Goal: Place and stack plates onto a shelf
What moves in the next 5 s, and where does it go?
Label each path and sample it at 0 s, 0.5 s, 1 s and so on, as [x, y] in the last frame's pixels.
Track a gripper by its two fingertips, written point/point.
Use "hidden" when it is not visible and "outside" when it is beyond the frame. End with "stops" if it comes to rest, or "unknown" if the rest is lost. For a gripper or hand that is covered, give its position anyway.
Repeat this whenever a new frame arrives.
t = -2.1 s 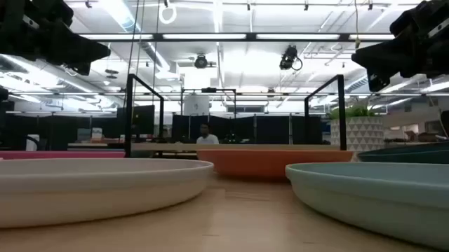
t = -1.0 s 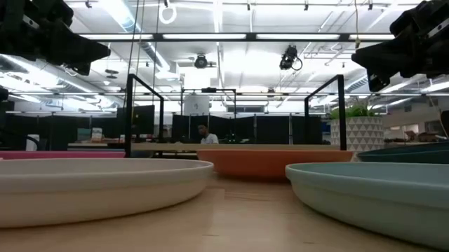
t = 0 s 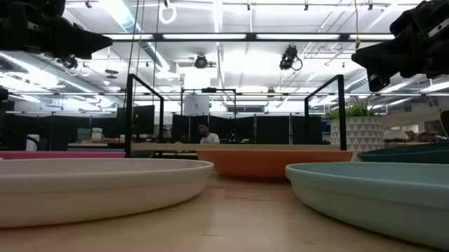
orange plate: [274, 165] [274, 165] [274, 165] [274, 165] [274, 165] [274, 165] [274, 165] [274, 165] [274, 165] [274, 165] [266, 138]
robot's left gripper: [111, 41]/[109, 40] [112, 39]/[110, 36] [112, 28]/[111, 24] outside outside outside outside outside outside [109, 1]/outside [110, 1]/outside
robot's right gripper: [354, 55]/[351, 58] [354, 50]/[351, 53] [356, 18]/[353, 23] [338, 28]/[336, 31] [333, 46]/[332, 48] [423, 115]/[421, 115] outside [421, 128]/[389, 123] [371, 153]/[341, 142] [352, 164]/[338, 159] [350, 156]/[349, 155]

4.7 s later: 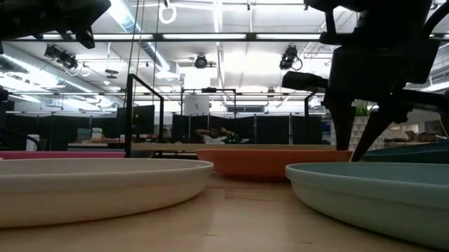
orange plate: [274, 165] [261, 125] [269, 120] [277, 123] [280, 130] [281, 135] stops
robot's right gripper: [352, 167]/[345, 164] [344, 134]/[341, 134] [318, 108]/[317, 108] [305, 125]/[304, 125] [302, 129]/[301, 129] [304, 130]/[301, 128] [306, 105]/[302, 103] [390, 107]/[383, 105] [446, 133]/[435, 128] outside outside

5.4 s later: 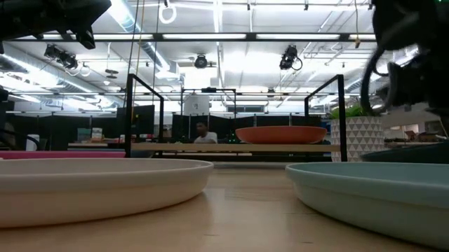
dark green plate: [436, 158] [402, 119] [333, 84] [279, 82] [277, 110] [279, 120] [281, 126] stops
robot's left gripper: [110, 2]/outside [110, 2]/outside [110, 1]/outside [111, 2]/outside [114, 7]/[111, 4] [114, 7]/[112, 4] outside [123, 5]/[119, 1] [130, 16]/[126, 9] [131, 35]/[128, 27] outside
robot's right gripper: outside outside [348, 45]/[348, 45] [284, 64]/[284, 64] [283, 109]/[283, 109] [288, 112]/[288, 112] [272, 73]/[271, 74] [272, 80]/[271, 80] [279, 97]/[277, 95] [291, 75]/[289, 74] [293, 94]/[291, 92]

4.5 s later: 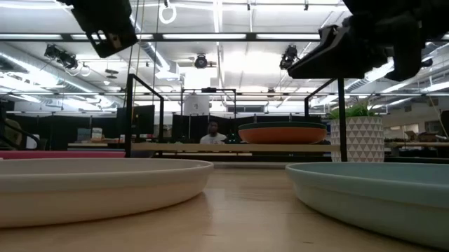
cream plate: [77, 190] [77, 190] [77, 190] [77, 190] [77, 190] [115, 163] [153, 135] [191, 107] [193, 117] [189, 132] [190, 138]
robot's left gripper: [131, 35]/[128, 27] outside outside outside outside outside [143, 87]/[142, 87] [173, 107]/[173, 107] [182, 117]/[182, 117] [189, 128]/[188, 129] [200, 116]/[199, 116]
robot's right gripper: [291, 75]/[289, 74] [293, 94]/[291, 92] [289, 95]/[287, 93] [282, 98]/[281, 95] [281, 99]/[279, 97] [281, 99]/[279, 98] [283, 102]/[281, 101] [297, 99]/[294, 98] [304, 95]/[301, 93] stops

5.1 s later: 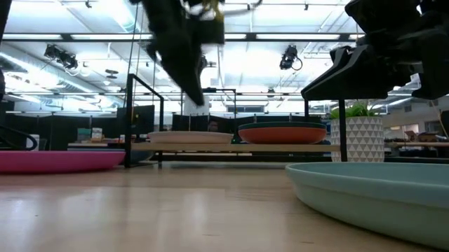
magenta plate: [51, 162] [51, 162] [51, 162] [51, 162] [51, 162] [55, 151] [110, 109] [212, 56] [243, 76] [274, 96] [282, 106]
robot's left gripper: [204, 104]/[202, 104] [111, 83]/[105, 77] [33, 89]/[28, 87] [48, 134]/[45, 134] [50, 157]/[40, 164] [37, 166]/[36, 166] [83, 55]/[82, 54] [210, 35]/[210, 35] [252, 84]/[252, 84] [267, 102]/[267, 102] [269, 104]/[268, 108]
robot's right gripper: [306, 97]/[303, 96] [298, 96]/[295, 93] [281, 96]/[278, 94] [281, 100]/[278, 98] [281, 99]/[278, 98] [281, 99]/[278, 98] [283, 99]/[280, 98] [303, 95]/[298, 95] [330, 83]/[323, 83] [337, 77]/[331, 78] [339, 81]/[332, 81]

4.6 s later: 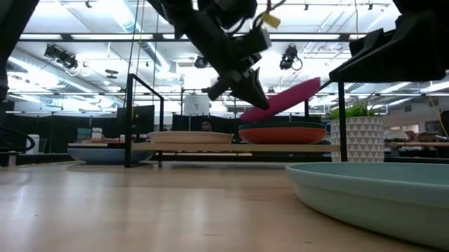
magenta plate: [281, 100] [282, 108] [284, 116] [285, 122] stops
robot's left gripper: [268, 107]/[268, 107] [270, 103]/[268, 107] [218, 87]/[215, 86] [115, 67]/[106, 59] [98, 92]/[98, 91] [96, 117]/[97, 119] [100, 119]/[104, 120] [15, 102]/[7, 88] outside outside outside
robot's right gripper: [338, 78]/[331, 79] [339, 81]/[332, 81] [337, 82]/[331, 82] [316, 87]/[311, 85] [304, 86]/[298, 86] [312, 88]/[306, 88] [327, 82]/[319, 83] [328, 82]/[321, 81] [294, 79]/[290, 77] [274, 79]/[270, 78] [274, 77]/[270, 76]

